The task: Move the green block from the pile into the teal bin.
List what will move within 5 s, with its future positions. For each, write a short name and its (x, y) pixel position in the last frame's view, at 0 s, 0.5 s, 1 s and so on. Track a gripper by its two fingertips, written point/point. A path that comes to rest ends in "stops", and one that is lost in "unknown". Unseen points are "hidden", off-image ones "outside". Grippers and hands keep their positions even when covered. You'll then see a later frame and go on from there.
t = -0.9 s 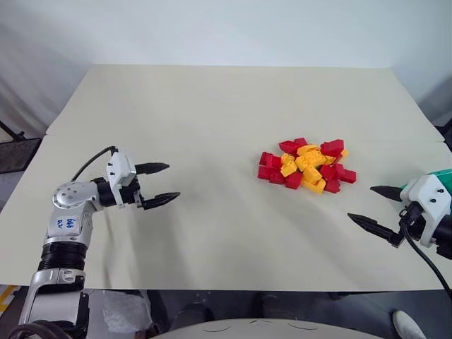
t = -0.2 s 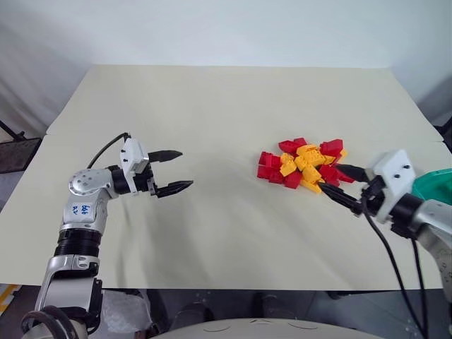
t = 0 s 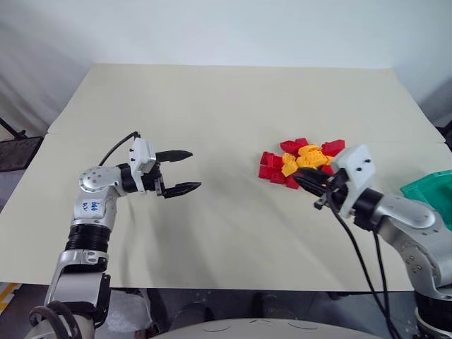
green block: hidden hidden (305, 162) (303, 162) (312, 164) (312, 164) (309, 163) (307, 162) (304, 161) (301, 160) (308, 145)
red sloped block: (332, 148) (329, 146) (361, 141) (369, 130) (379, 133) (379, 133) (376, 132) (373, 130) hidden (367, 127) hidden
yellow sloped block: (307, 150) hidden (311, 139) (320, 131) (330, 132) (328, 132) (326, 131) (323, 130) hidden hidden (322, 129)
left gripper: (193, 154)/(202, 184) (215, 161)/(216, 195) (218, 162)/(220, 196) (219, 162)/(222, 195) (218, 162)/(222, 196) (213, 158)/(216, 191) (209, 158)/(212, 191) (210, 163)/(215, 197) (209, 164)/(215, 198) (211, 162)/(218, 195) (216, 160)/(223, 193)
right gripper: (297, 169)/(292, 176) (268, 165)/(266, 167) (308, 152)/(306, 155) (309, 157)/(307, 160) (331, 176)/(326, 182) (406, 179)/(381, 199) (355, 153)/(334, 174) (313, 146)/(300, 168) (302, 147)/(295, 170) (305, 149)/(294, 168) (315, 138)/(307, 152)

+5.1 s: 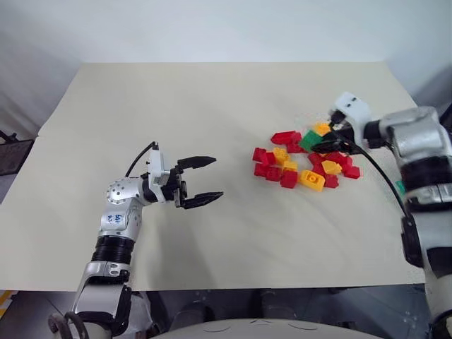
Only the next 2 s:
left gripper: (217, 160)/(224, 193) (260, 153)/(268, 185) (283, 150)/(293, 180) (262, 150)/(273, 177) (225, 152)/(235, 177)
right gripper: (318, 136)/(311, 148) outside outside outside (378, 172)/(360, 199)

